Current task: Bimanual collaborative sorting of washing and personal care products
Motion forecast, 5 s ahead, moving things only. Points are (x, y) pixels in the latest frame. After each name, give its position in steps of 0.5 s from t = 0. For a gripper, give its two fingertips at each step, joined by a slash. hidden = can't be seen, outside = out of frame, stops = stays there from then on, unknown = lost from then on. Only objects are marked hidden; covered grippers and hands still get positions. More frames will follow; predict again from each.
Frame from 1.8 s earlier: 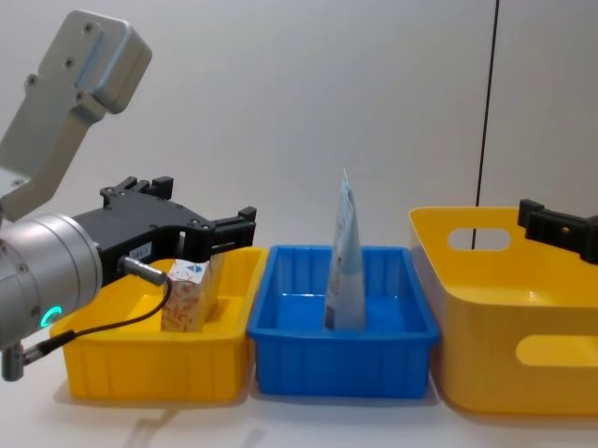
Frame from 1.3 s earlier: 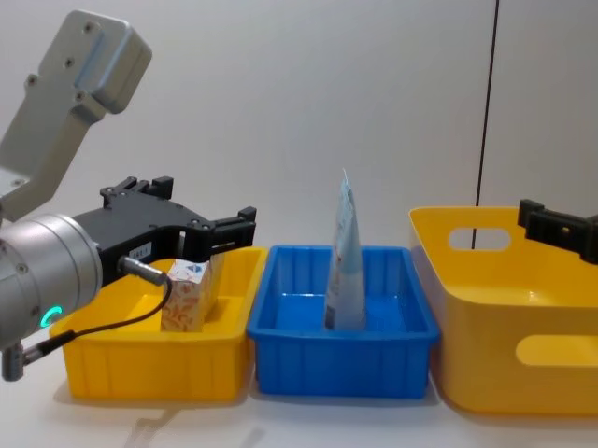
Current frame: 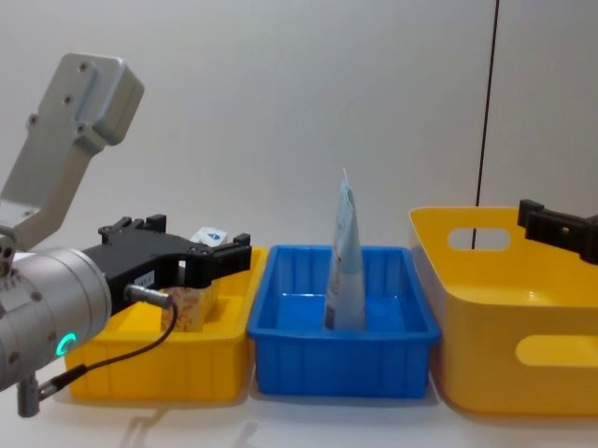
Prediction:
left gripper: (158, 223)/(244, 245) (163, 244)/(244, 264) (156, 253)/(236, 272) (150, 262)/(228, 280) (145, 269)/(221, 286) (141, 272)/(215, 290) (139, 272)/(211, 293) (142, 276)/(210, 297) (145, 279)/(210, 301) (150, 280)/(211, 299) (163, 281)/(203, 294)

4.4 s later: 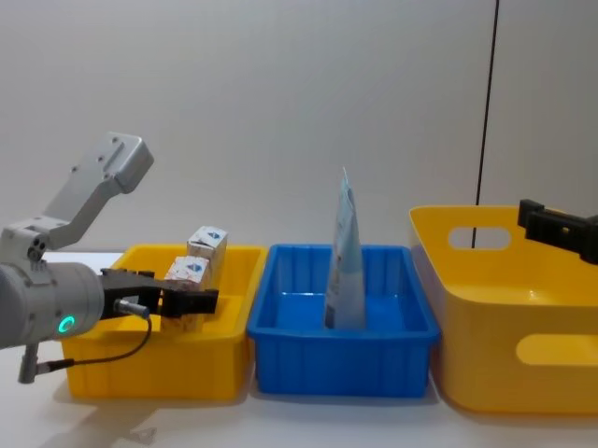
red floral patterned box: (184, 301) (179, 301) (178, 294) (172, 257) (175, 208) (192, 169) (231, 147) (260, 151) (286, 161) (312, 172) (316, 177)
left gripper: (148, 279)/(212, 300) (162, 283)/(206, 296) (166, 276)/(194, 286) (164, 229)/(192, 238) (171, 178)/(196, 188) (189, 137)/(213, 146) (229, 113)/(248, 122) (259, 115)/(275, 125) (286, 122)/(299, 134) (313, 128)/(323, 143) (318, 133)/(328, 148)
right gripper: (526, 213)/(596, 204) (526, 213)/(596, 204) (526, 213)/(596, 204) (526, 213)/(596, 204) (526, 213)/(596, 204) (526, 213)/(596, 204) (526, 213)/(596, 204) (526, 213)/(596, 204) (526, 213)/(596, 204) (526, 213)/(596, 204) (514, 202)/(592, 192)

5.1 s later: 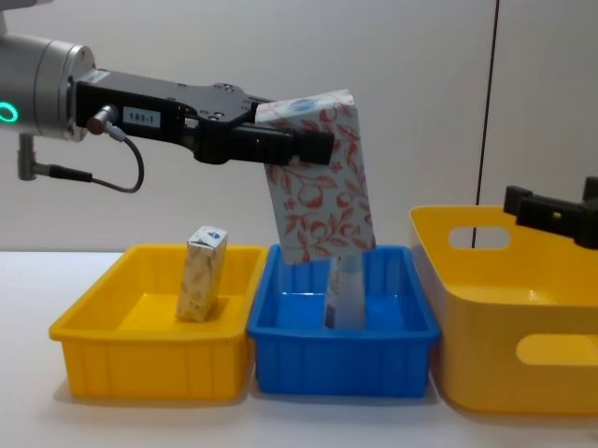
red floral patterned box: (316, 177) (316, 178) (316, 178) (316, 178) (316, 178) (316, 178) (316, 178) (316, 178) (317, 173) (318, 167) (350, 169)
left gripper: (318, 133)/(328, 148) (318, 134)/(327, 149) (318, 134)/(327, 149) (318, 134)/(327, 149) (318, 134)/(327, 149) (318, 134)/(327, 149) (318, 134)/(327, 149) (318, 134)/(327, 149) (319, 130)/(328, 154) (320, 125)/(329, 159) (320, 123)/(326, 161)
right gripper: (511, 200)/(591, 189) (483, 189)/(548, 175) (455, 189)/(500, 168) (436, 194)/(459, 166) (411, 204)/(417, 169) (377, 215)/(382, 174) (344, 226)/(349, 179) (316, 222)/(325, 180) (314, 213)/(321, 182) (313, 204)/(317, 184) (345, 207)/(350, 186)

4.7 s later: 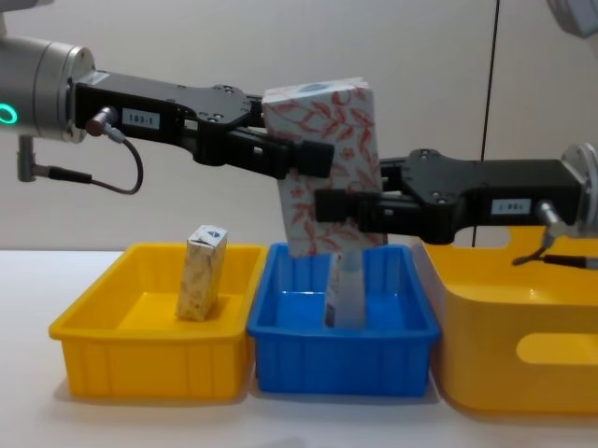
red floral patterned box: (326, 167) (366, 171) (429, 164) (482, 151) (507, 150) (518, 160) (525, 175) (531, 189) (533, 246) (534, 281) (534, 281)
right gripper: (320, 205)/(325, 184) (362, 208)/(366, 187) (423, 197)/(431, 178) (473, 181)/(486, 165) (496, 175)/(515, 163) (506, 182)/(529, 172) (512, 196)/(537, 188) (515, 210)/(542, 203) (501, 216)/(554, 208) (481, 210)/(554, 201) (484, 197)/(560, 187)

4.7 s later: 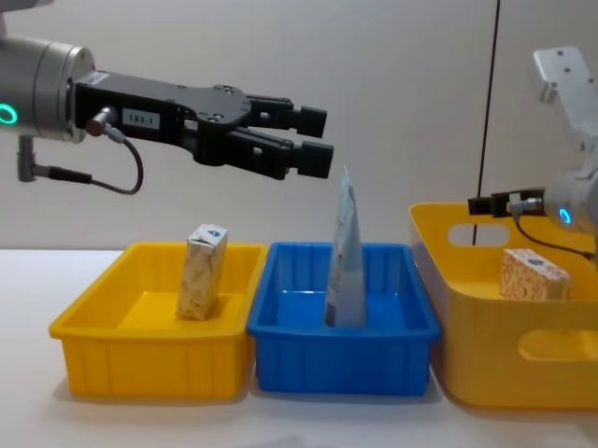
right gripper: (474, 206)/(548, 197) (490, 190)/(568, 180) (507, 174)/(587, 164) (506, 169)/(587, 157) (460, 188)/(537, 170) (410, 215)/(482, 191) (383, 234)/(452, 204) (360, 251)/(426, 216) (345, 259)/(409, 222) (333, 263)/(396, 224) (321, 267)/(382, 229)

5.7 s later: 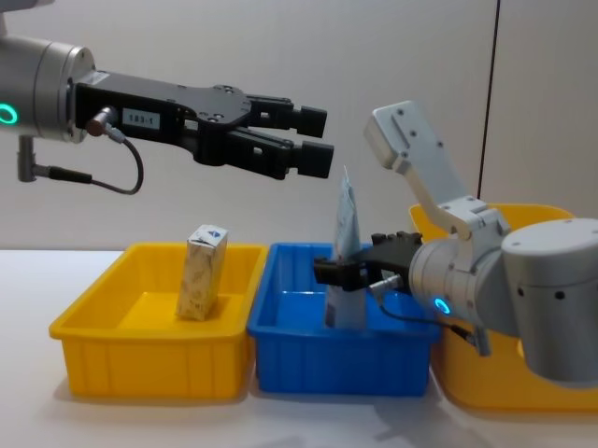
light blue and white tube: (346, 269) (349, 268) (353, 267) (367, 225) (388, 180) (454, 123) (503, 134) (504, 174) (518, 217) (538, 259) (558, 301)
right gripper: (320, 269)/(377, 243) (330, 268)/(369, 250) (340, 267)/(361, 257) (356, 215)/(378, 207) (378, 160)/(401, 154) (444, 98)/(469, 96) (494, 114)/(518, 111) (488, 158)/(514, 153) (473, 161)/(515, 155) (459, 153)/(520, 147) (444, 146)/(524, 138)

